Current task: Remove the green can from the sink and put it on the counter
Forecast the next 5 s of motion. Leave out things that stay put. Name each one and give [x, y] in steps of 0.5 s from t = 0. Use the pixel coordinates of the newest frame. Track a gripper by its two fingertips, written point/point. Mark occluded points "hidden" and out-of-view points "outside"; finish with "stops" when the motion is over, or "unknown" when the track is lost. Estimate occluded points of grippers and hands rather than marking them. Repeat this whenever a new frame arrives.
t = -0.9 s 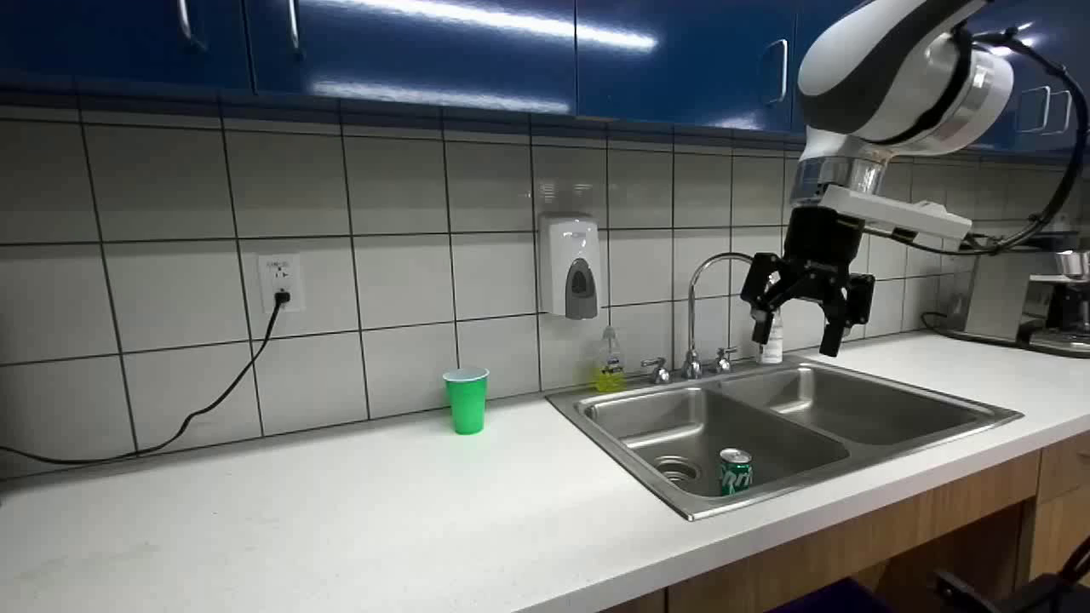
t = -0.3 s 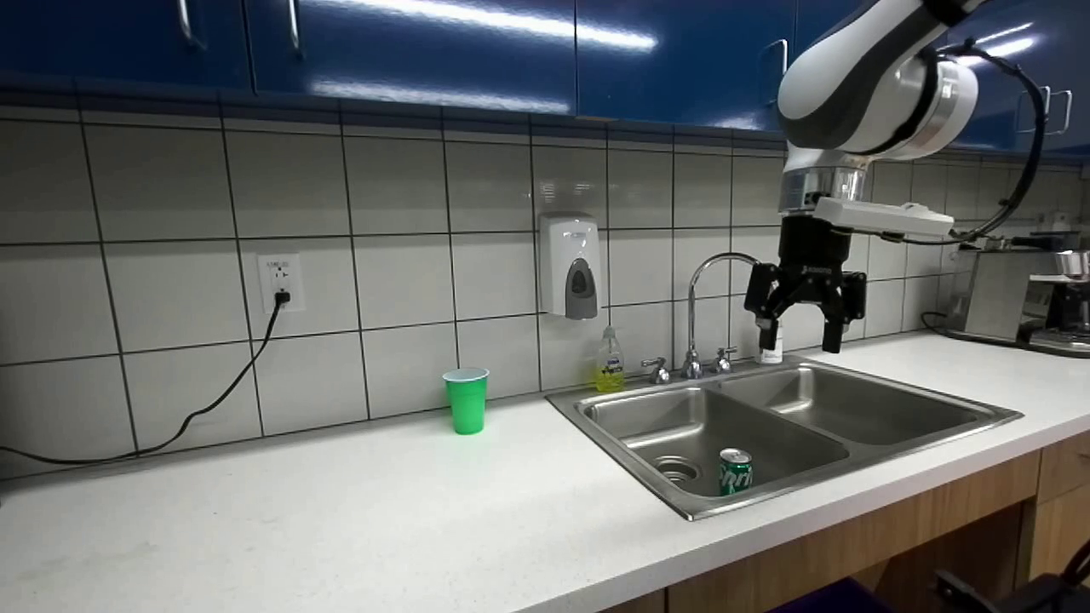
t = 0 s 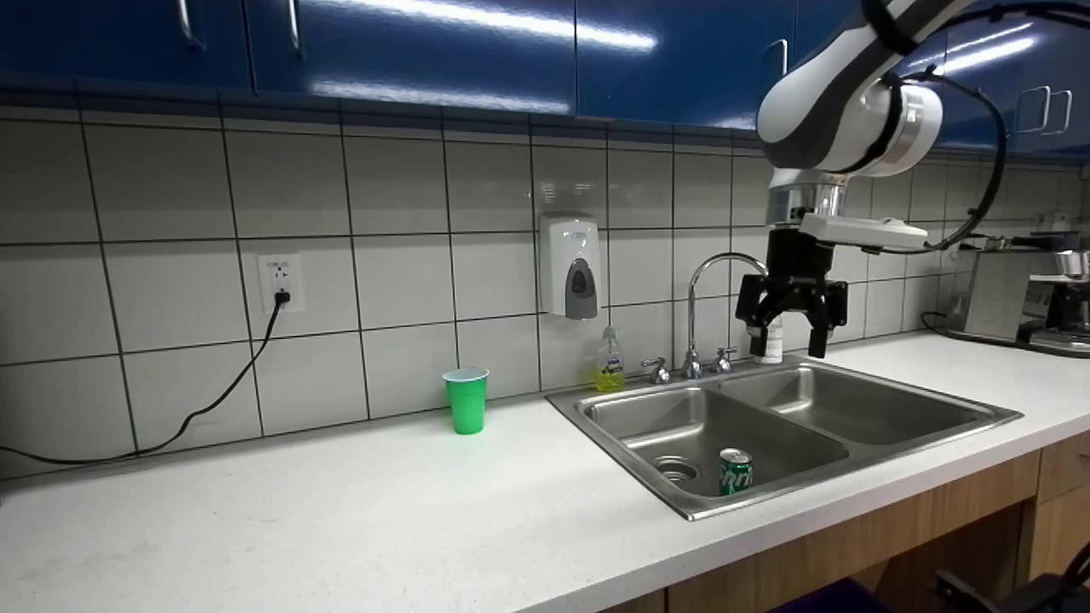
gripper: [812, 356]/[761, 356] [781, 384]/[737, 387] [777, 418]/[736, 422] [779, 450]/[740, 455] [769, 462]/[731, 467] [764, 463]/[727, 468] [762, 463]/[727, 468] [751, 467]/[716, 472] [750, 469]/[716, 475] [745, 473]/[721, 477] [738, 465]/[715, 469]

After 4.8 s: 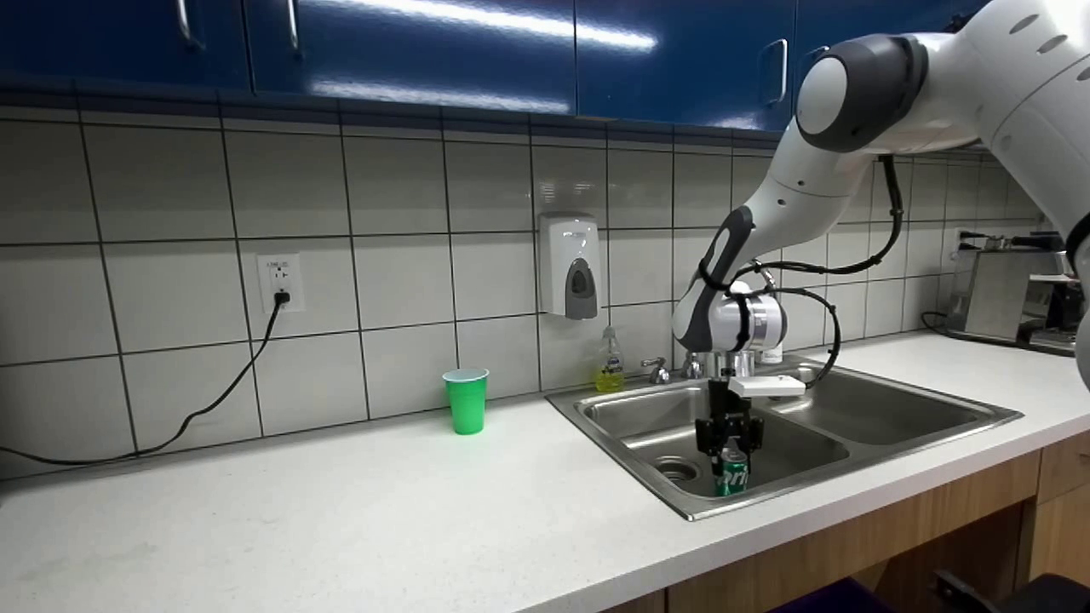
green soda can: [732, 480] [721, 455] [710, 429] [681, 421] [652, 414] [629, 436] [606, 459] [588, 477] stops
gripper: [744, 472]/[720, 476] [731, 448]/[707, 452] [724, 421]/[699, 425] [709, 391]/[684, 396] [665, 400]/[642, 407] [623, 428]/[601, 439] [603, 451]/[582, 464] [598, 459]/[578, 472] [599, 453]/[571, 469] [599, 418]/[566, 435] [621, 389]/[586, 403]

